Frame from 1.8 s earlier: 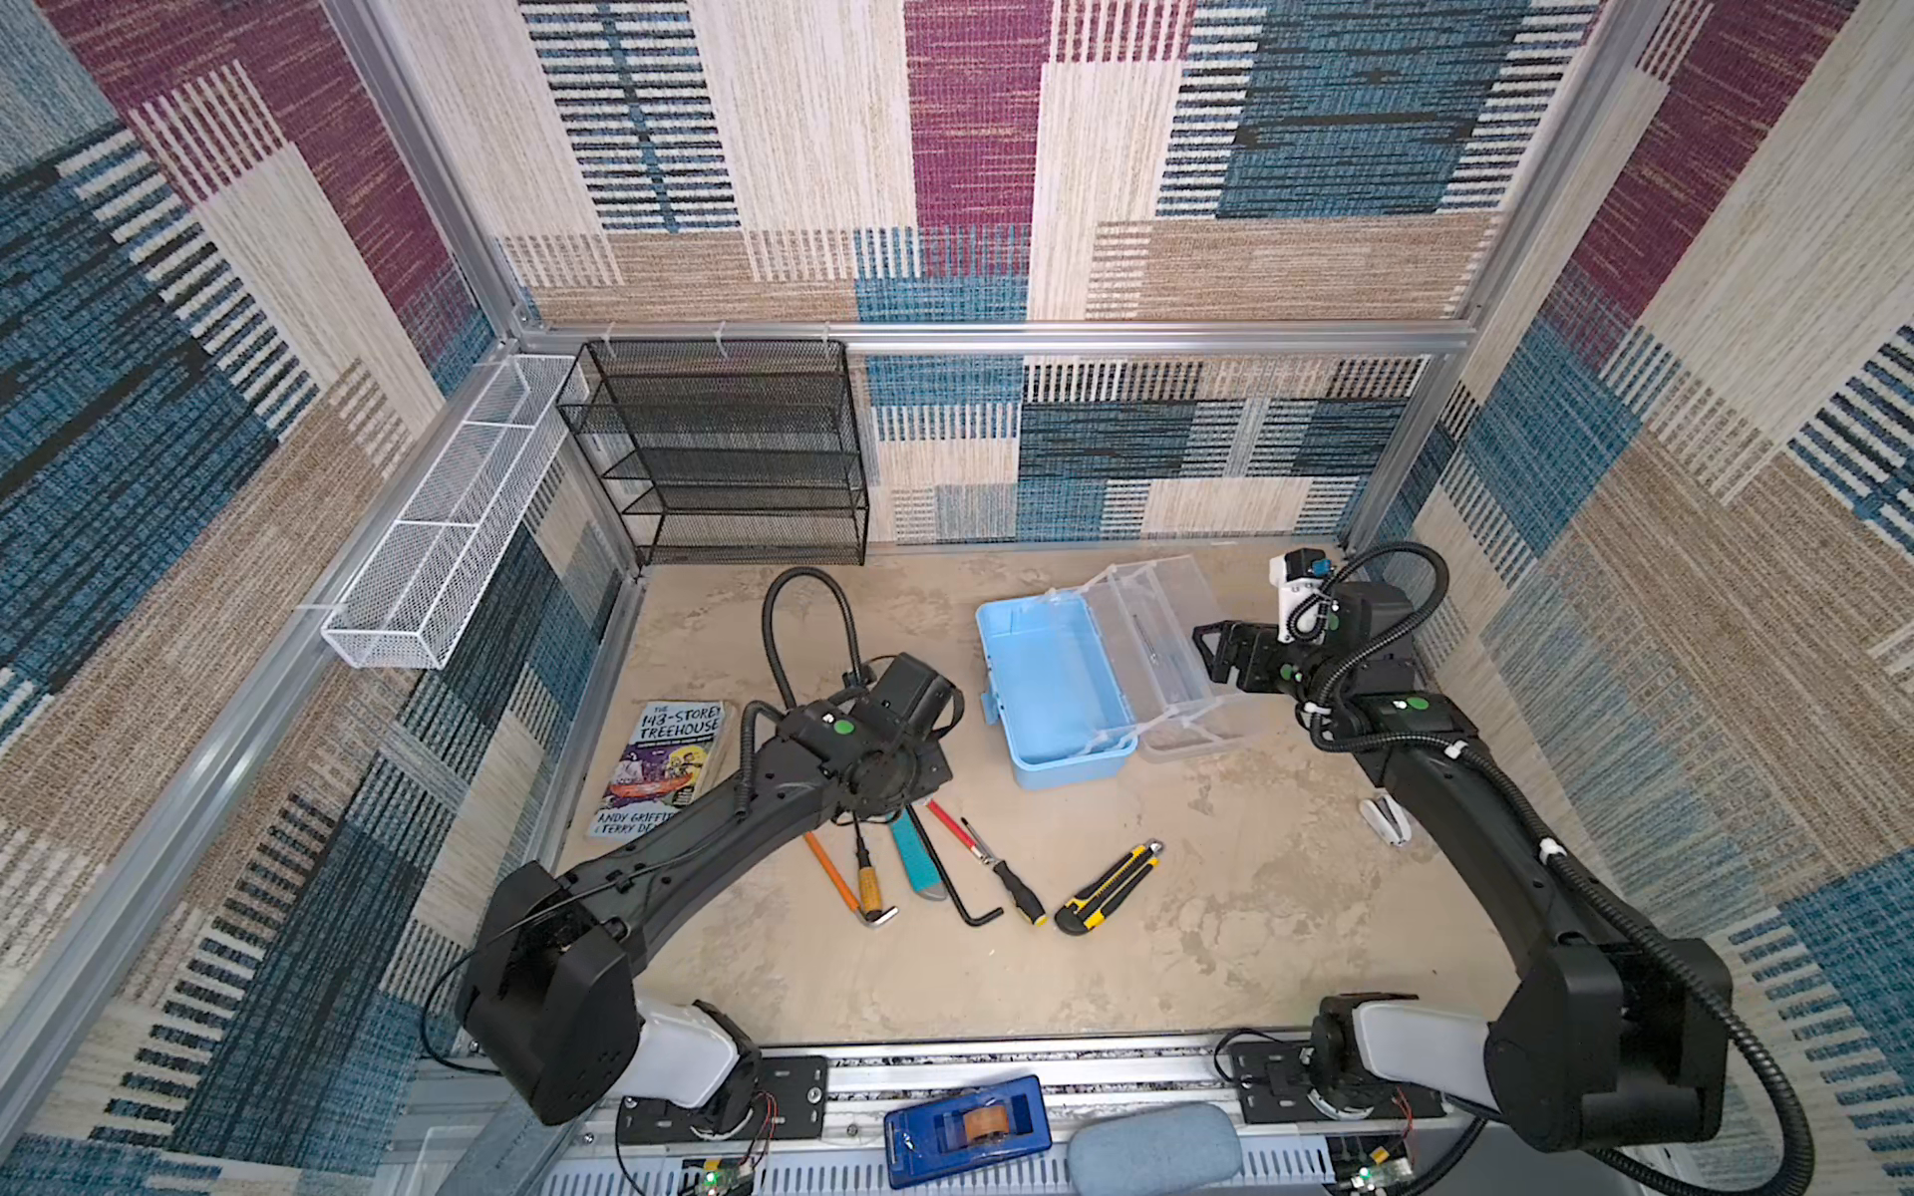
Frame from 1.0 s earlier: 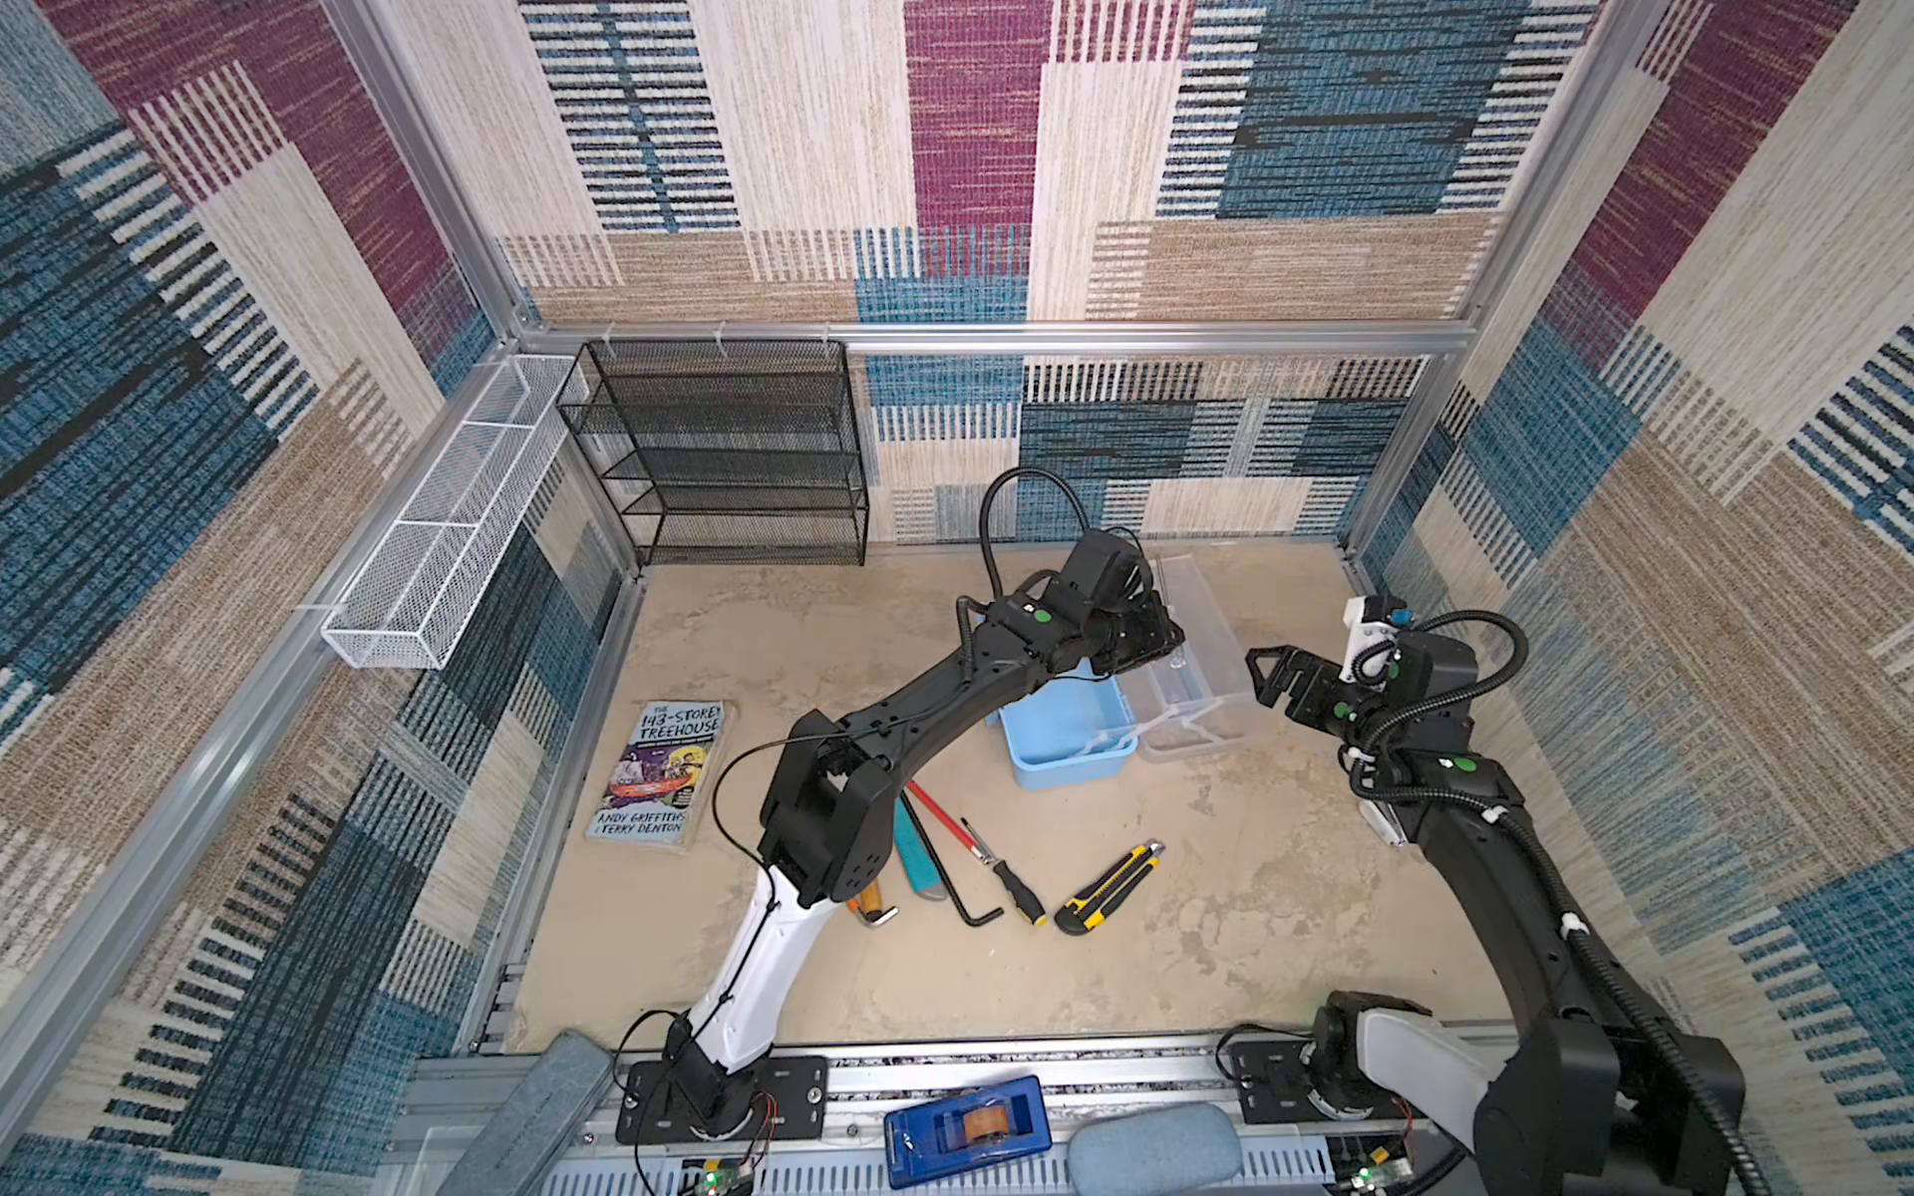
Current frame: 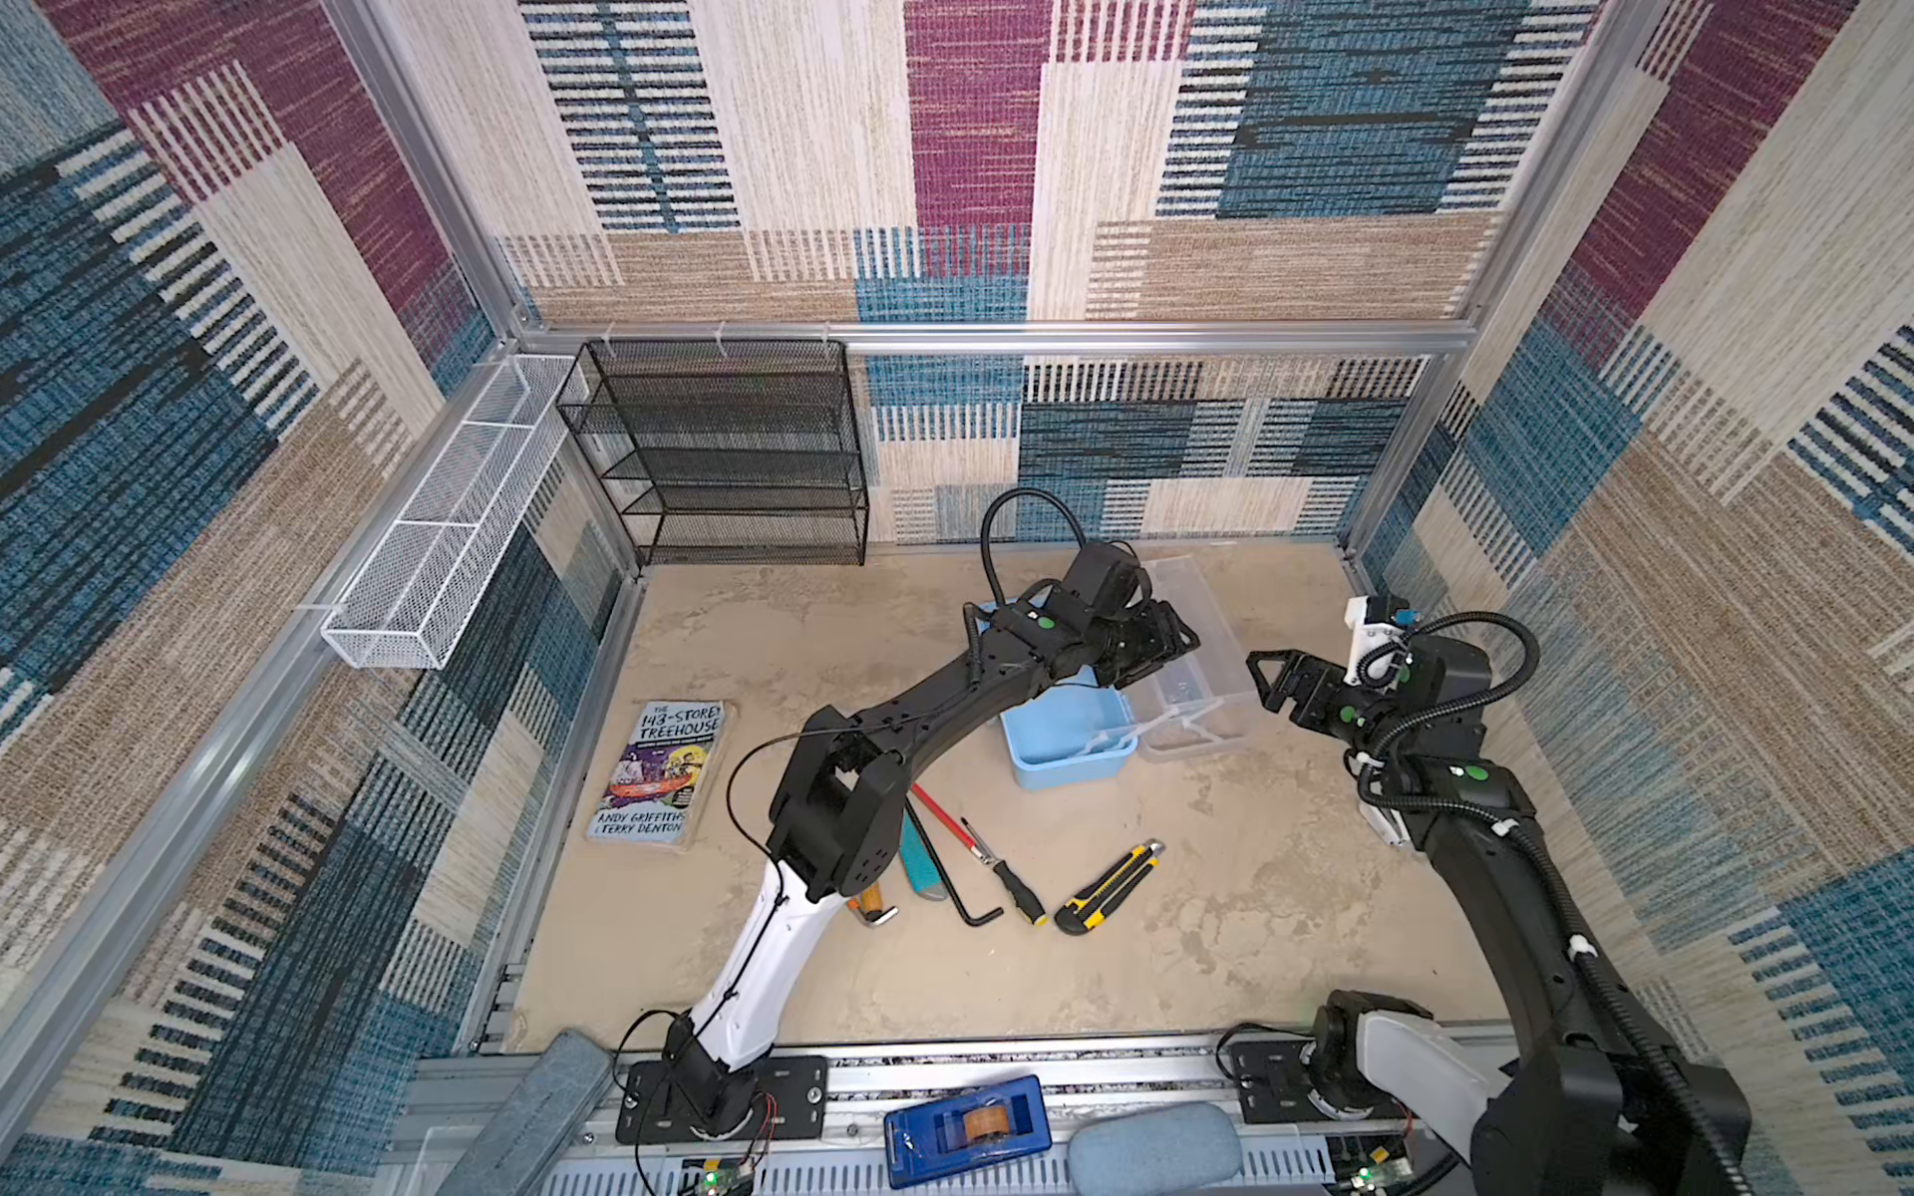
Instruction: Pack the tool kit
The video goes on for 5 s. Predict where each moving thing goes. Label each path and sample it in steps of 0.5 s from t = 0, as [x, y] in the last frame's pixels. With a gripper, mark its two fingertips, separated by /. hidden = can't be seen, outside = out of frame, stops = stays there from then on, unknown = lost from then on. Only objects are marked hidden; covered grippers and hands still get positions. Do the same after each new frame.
black-handled screwdriver: [1008, 876] [1008, 876] [1008, 876] [1008, 876] [1008, 876] [1007, 868] [1005, 850] [1055, 734] [1190, 641] [1214, 629] [1206, 636]
robot's left gripper: [1162, 660]/[1198, 639] [1057, 684]/[1115, 662] [923, 746]/[984, 716] [833, 828]/[893, 787] [795, 882]/[855, 835] [798, 881]/[859, 839] [803, 879]/[864, 840] [817, 872]/[878, 840] stops
robot's right gripper: [1251, 657]/[1307, 677] [1199, 667]/[1242, 667] [1083, 770]/[1122, 750] [1015, 885]/[1051, 852] [1017, 926]/[1052, 893] [1020, 908]/[1040, 890] [1021, 890]/[1037, 877] [1044, 785]/[1062, 777] [1200, 654]/[1221, 652] [1215, 659]/[1236, 657] [1200, 659]/[1225, 655]

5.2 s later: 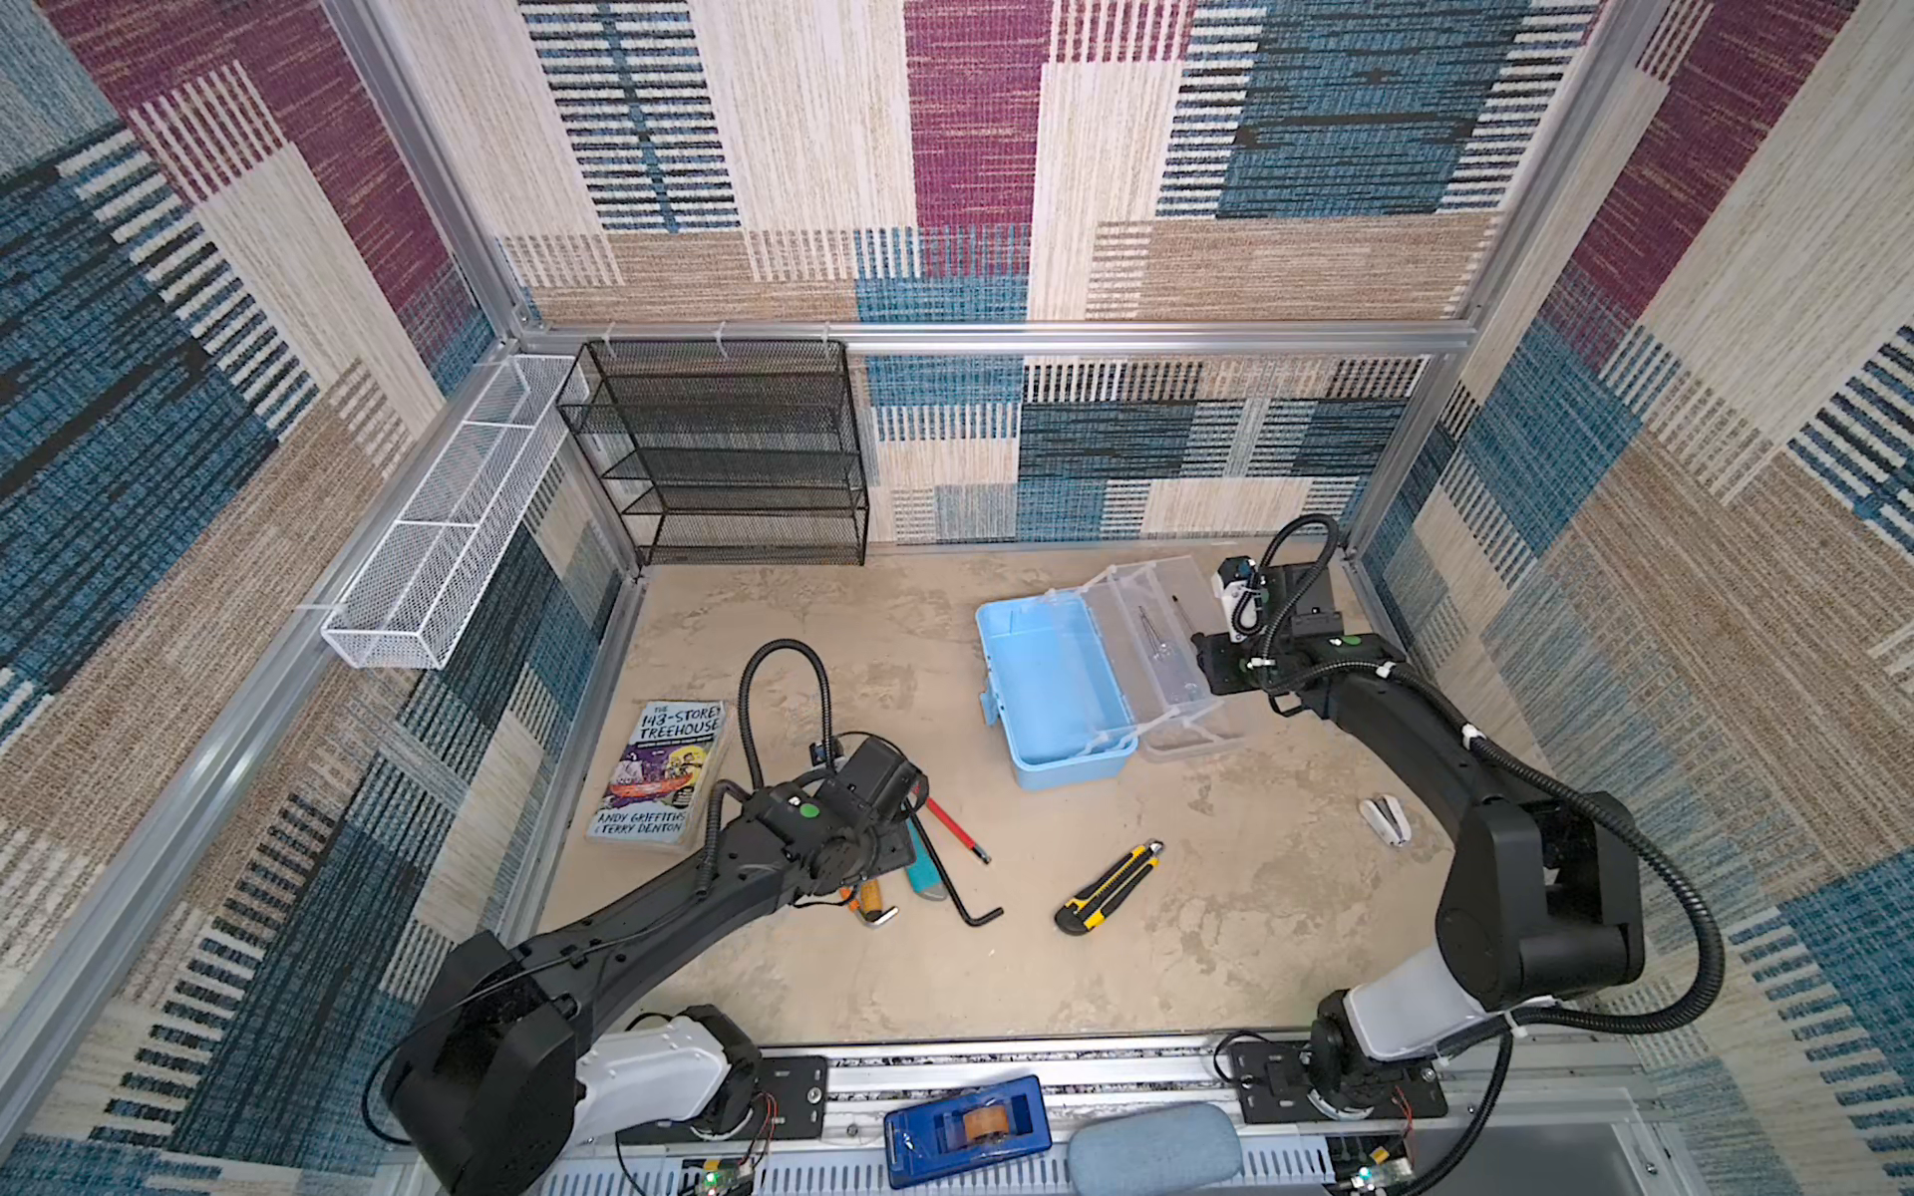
orange-handled screwdriver: [864, 867] [864, 867] [864, 867] [864, 865] [864, 864] hidden [1071, 720] [1097, 717] [1116, 702] [1183, 653] [1250, 604]
robot's left gripper: [845, 859]/[897, 840] [854, 869]/[893, 857] [852, 882]/[891, 872] [868, 894]/[885, 889] [880, 849]/[899, 844] [992, 762]/[1011, 763] [1061, 760]/[1080, 764] [1085, 764]/[1103, 769] [1085, 762]/[1103, 767] [1007, 767]/[1081, 780] [928, 788]/[1003, 789]
robot's right gripper: [1199, 659]/[1226, 655] [1207, 643]/[1242, 640] [1207, 638]/[1246, 636] [1208, 640]/[1248, 638] [1194, 645]/[1233, 643] [1114, 676]/[1138, 676] [1089, 692]/[1108, 695] [1085, 689]/[1097, 692] [1088, 691]/[1092, 692] [1156, 623]/[1161, 624] [1245, 565]/[1252, 566]

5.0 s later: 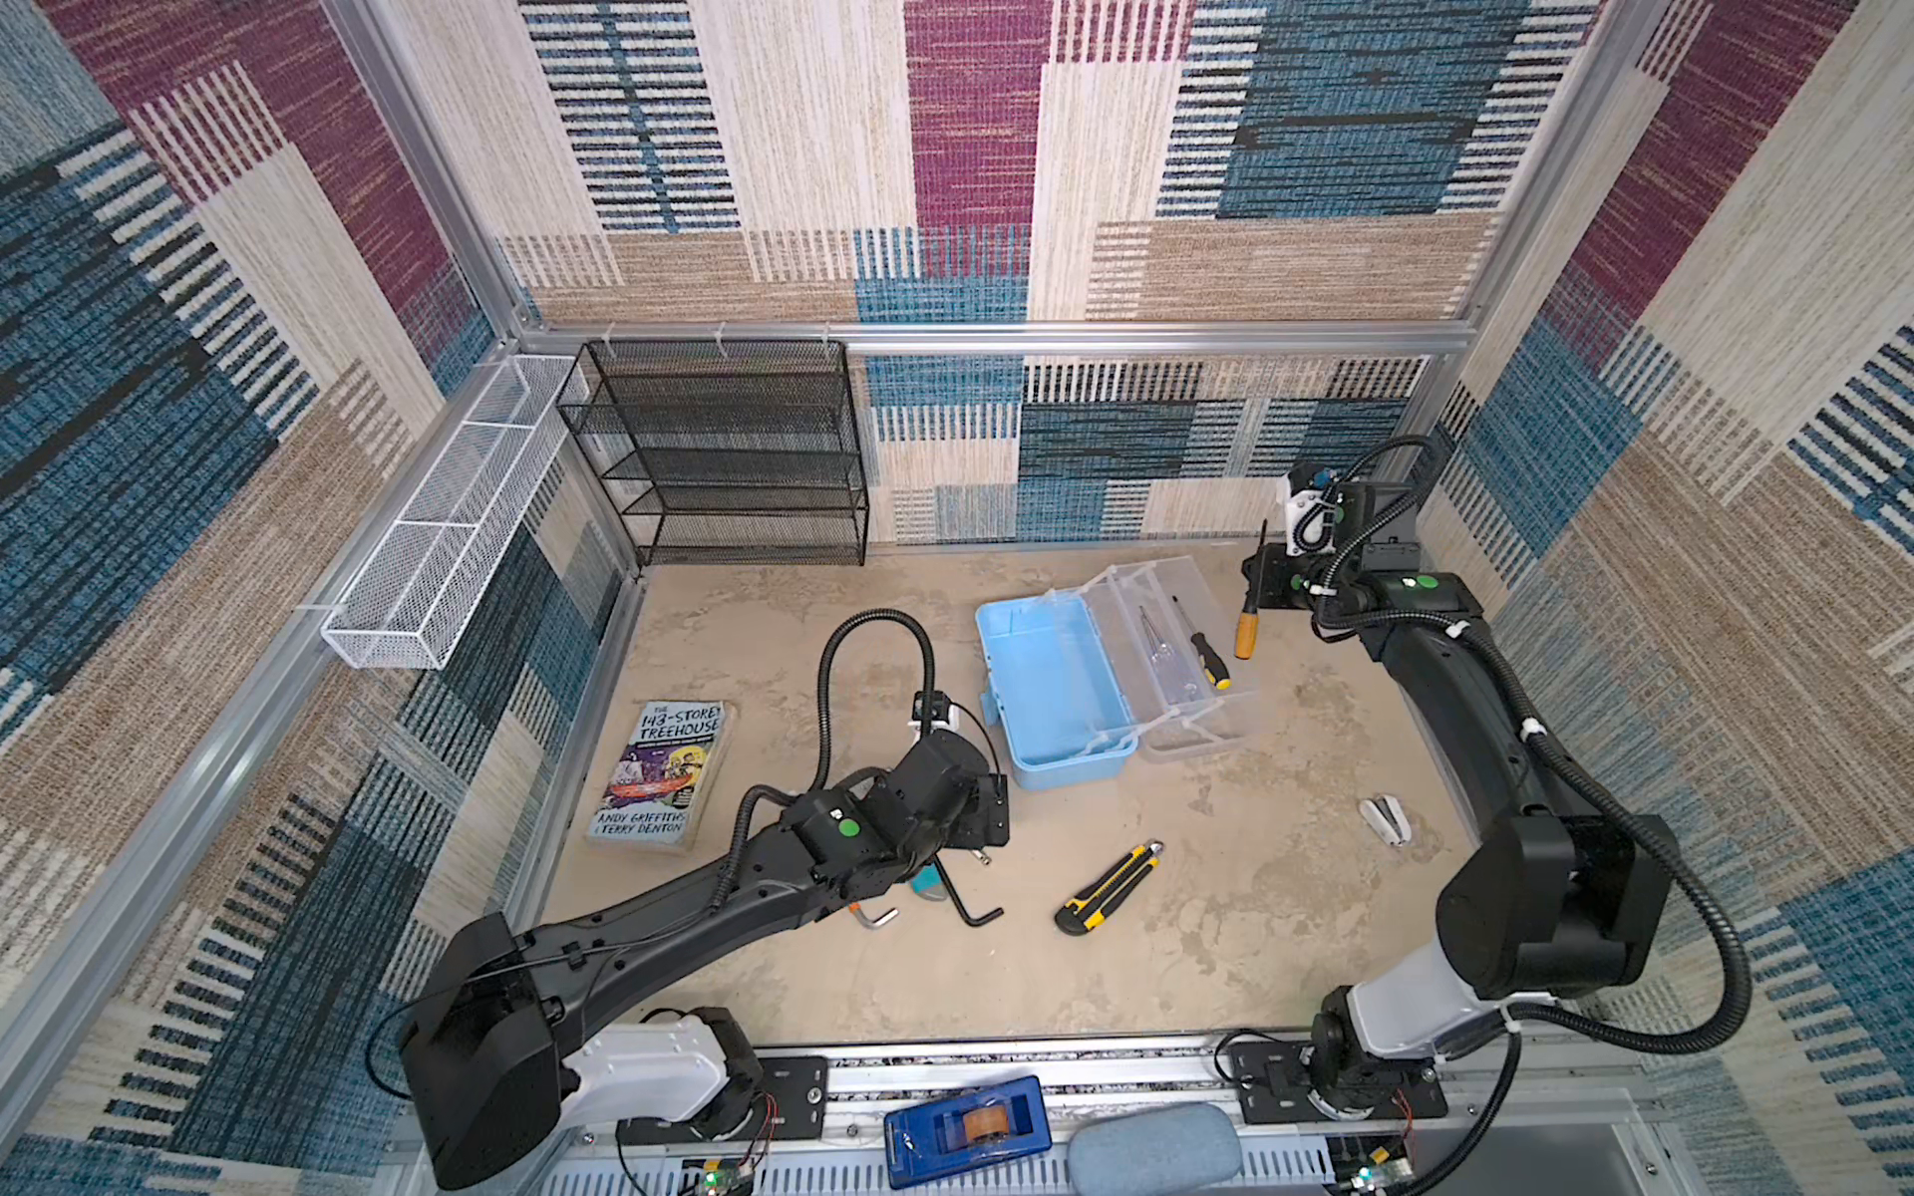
orange-handled screwdriver: [1250, 604] [1246, 622] [1227, 643] stops
yellow and black utility knife: [1110, 888] [1110, 888] [1110, 888] [1110, 888] [1110, 888] [1110, 888] [1110, 888] [1110, 888] [1108, 887] [1101, 878] [1081, 826]
robot's left gripper: [928, 788]/[1003, 789] [900, 803]/[976, 799] [905, 803]/[980, 799] [894, 811]/[970, 805] [876, 828]/[950, 816] [899, 835]/[964, 832] [1058, 834]/[1113, 873] [1102, 863]/[1139, 902] [1098, 876]/[1124, 904] [1090, 884]/[1109, 904] [1062, 812]/[1088, 824]
robot's right gripper: [1245, 565]/[1252, 566] [1241, 588]/[1249, 588] [1222, 606]/[1236, 605] [1212, 601]/[1243, 601] [1190, 652]/[1237, 658] [1175, 701]/[1224, 713] [1179, 719]/[1237, 739] [1222, 709]/[1284, 735] [1220, 712]/[1282, 737] [1219, 710]/[1281, 735] [1208, 699]/[1267, 719]

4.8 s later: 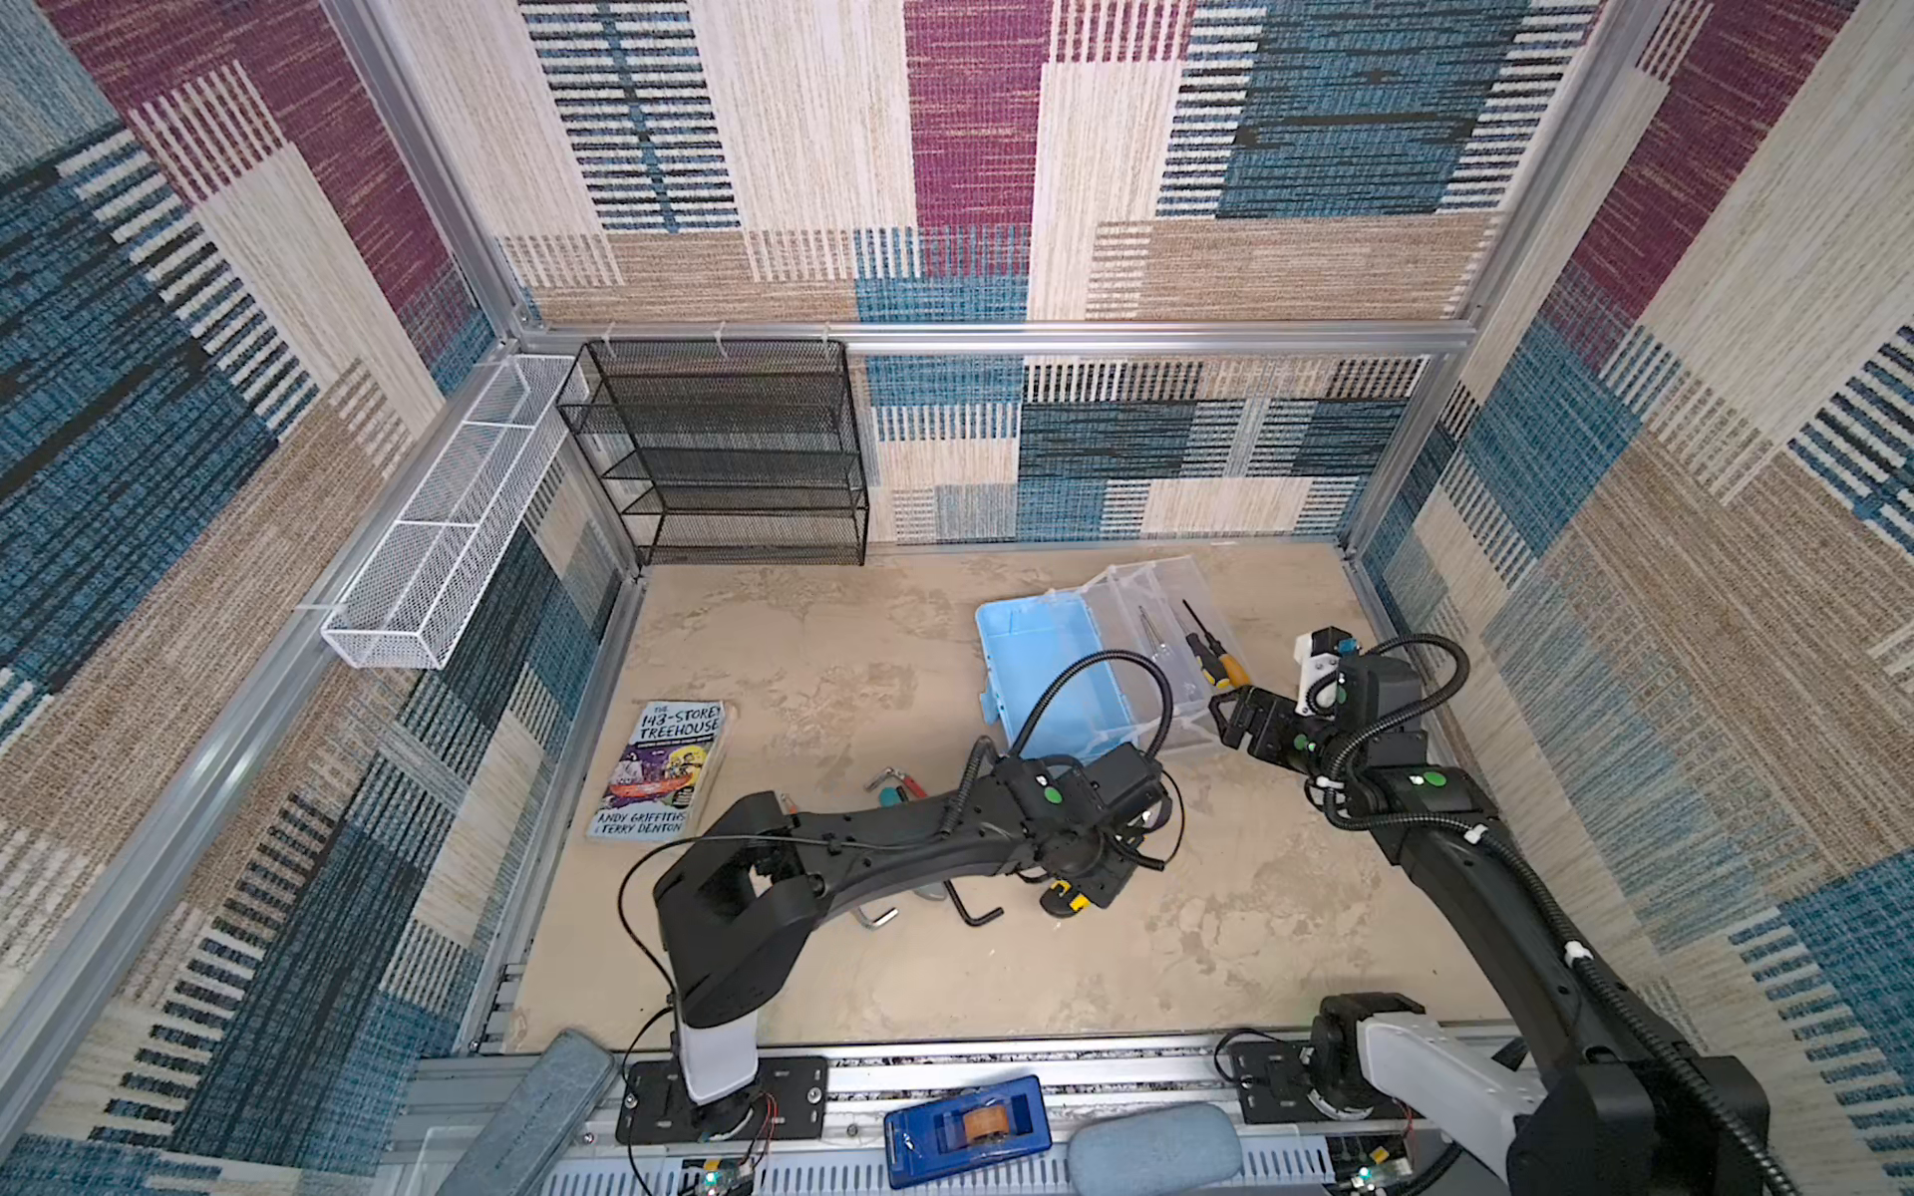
yellow and black utility knife: [1092, 867] [1065, 765] [1086, 716] [1106, 675] [1118, 670] stops
robot's left gripper: [1090, 854]/[1114, 873] [1057, 751]/[1083, 753] [1090, 673]/[1113, 664] [1101, 675]/[1121, 663] [1110, 673]/[1135, 655] [1112, 670]/[1143, 648] [1021, 685]/[1072, 659] [847, 788]/[911, 746] [770, 881]/[833, 827] [753, 913]/[816, 857] [753, 916]/[815, 861]
robot's right gripper: [1213, 702]/[1273, 724] [1204, 699]/[1264, 718] [1199, 689]/[1258, 708] [1201, 690]/[1261, 709] [1203, 691]/[1264, 710] [1205, 687]/[1265, 705] [1190, 669]/[1240, 682] [1047, 727]/[1094, 724] [912, 847]/[956, 818] [890, 872]/[921, 846] [888, 873]/[917, 847]

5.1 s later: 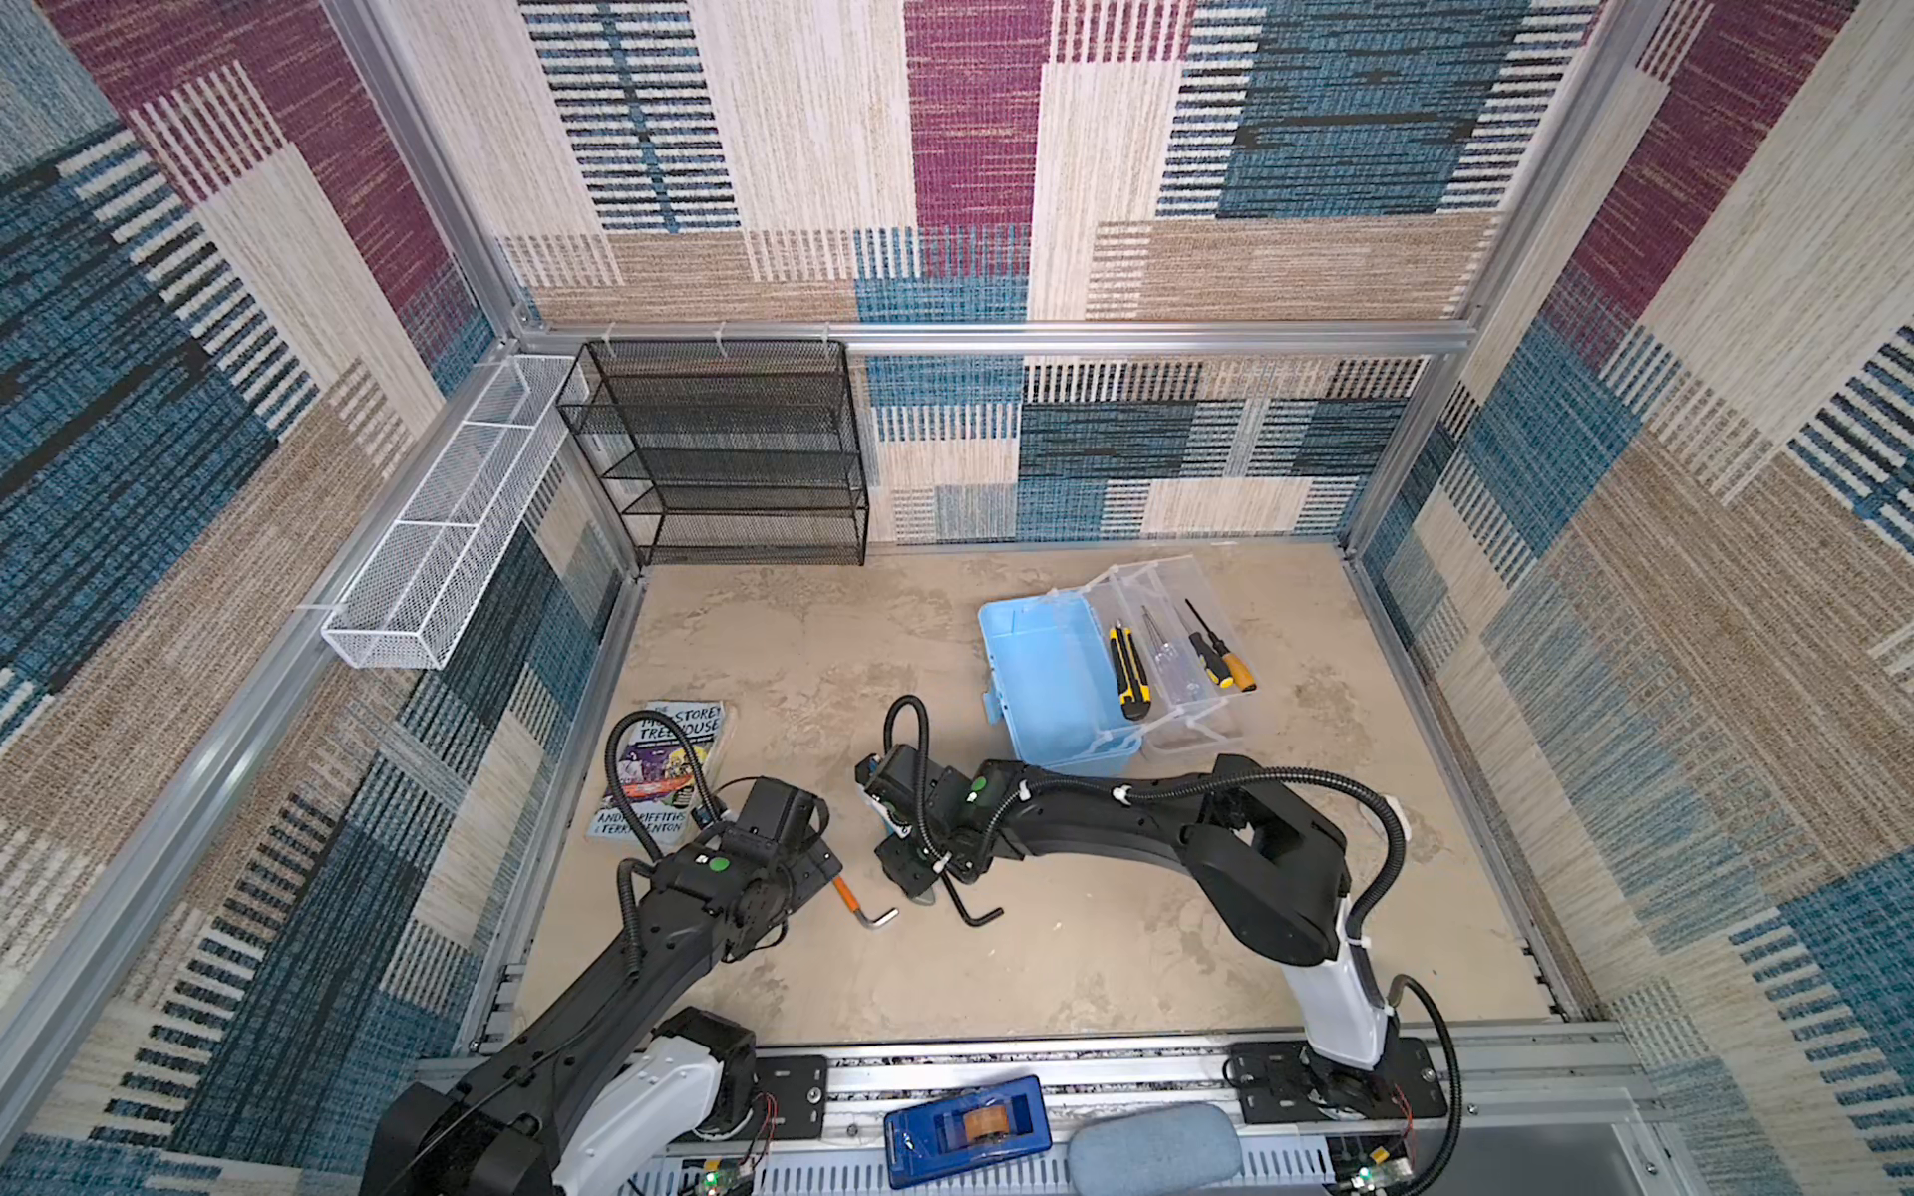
teal utility knife: hidden [909, 843] [906, 845] [901, 845] [897, 829] [927, 751] [1052, 657] [1079, 654] [1095, 655] [1096, 663] [1097, 671]
robot's left gripper: [752, 916]/[815, 860] [753, 914]/[815, 858] [750, 913]/[813, 857] [747, 917]/[810, 861] [749, 915]/[811, 860] [755, 907]/[817, 852] [763, 905]/[824, 853] [770, 896]/[832, 848] [774, 896]/[835, 849] [780, 890]/[833, 852] [799, 877]/[842, 849]
robot's right gripper: [888, 873]/[917, 847] [888, 872]/[919, 844] [890, 867]/[917, 840] [898, 860]/[916, 842] [896, 857]/[914, 839] [912, 767]/[932, 754] [1062, 672]/[1084, 664] [1097, 667]/[1119, 661] [1086, 673]/[1107, 668] [1083, 684]/[1112, 677] [1084, 667]/[1121, 659]

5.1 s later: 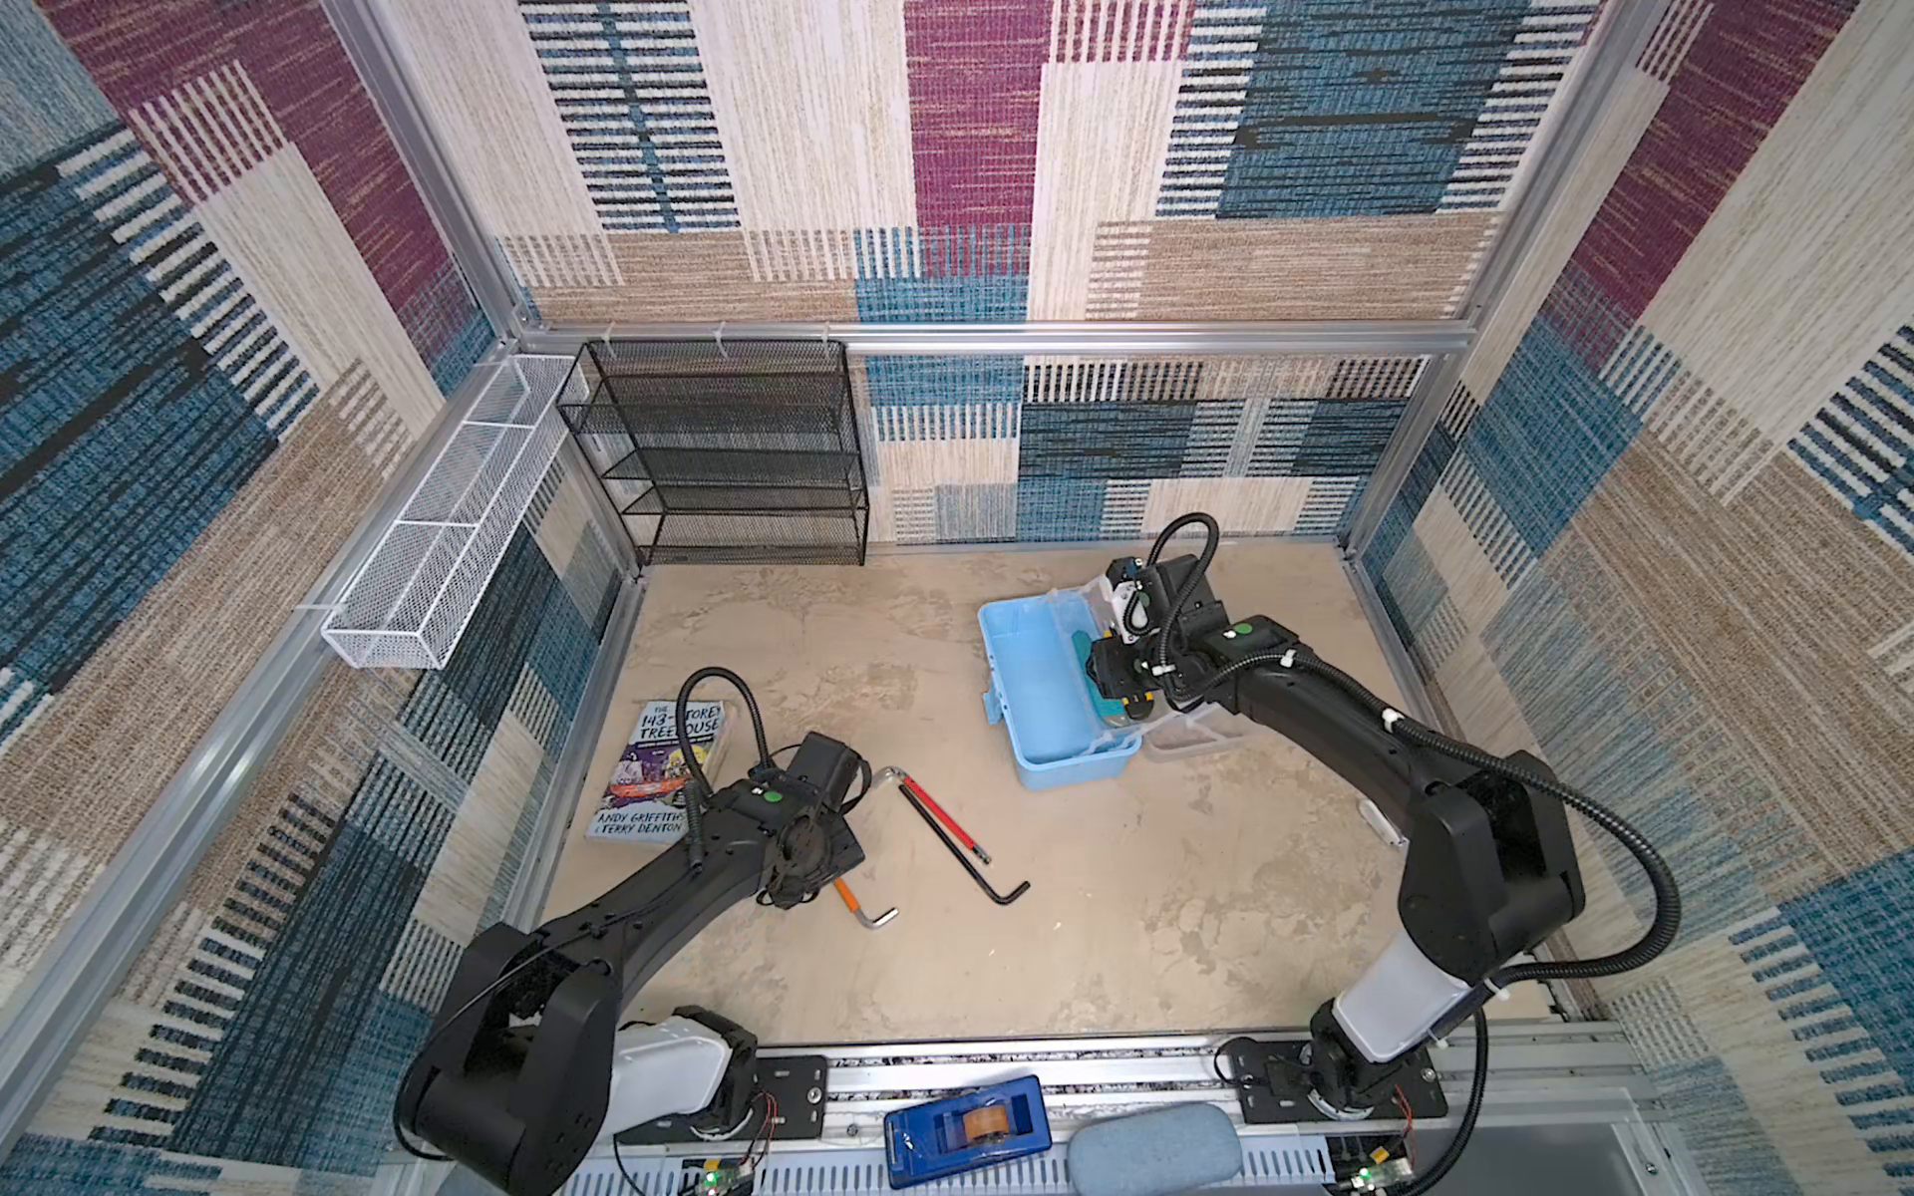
orange hex key: [843, 882] [844, 882] [846, 882] [857, 861] [915, 787] [1005, 679] [1034, 700] [1044, 713] [1043, 716] hidden hidden
robot's left gripper: [802, 880]/[842, 855] [823, 883]/[847, 870] [833, 878]/[841, 874] [843, 866]/[851, 861] [875, 777]/[883, 772] [996, 672]/[1004, 670] [1035, 694]/[1043, 692] [1037, 717]/[1045, 715] [1031, 721]/[1056, 712] [1004, 699]/[1045, 687] [895, 750]/[945, 729]
robot's right gripper: [1088, 668]/[1123, 660] [1102, 671]/[1139, 664] [1116, 677]/[1154, 671] [1128, 677]/[1169, 671] [1140, 677]/[1183, 672] [1147, 696]/[1210, 690] [1149, 701]/[1212, 697] [1151, 695]/[1215, 692] [1151, 695]/[1212, 691] [1110, 682]/[1160, 672] [977, 758]/[1015, 739]

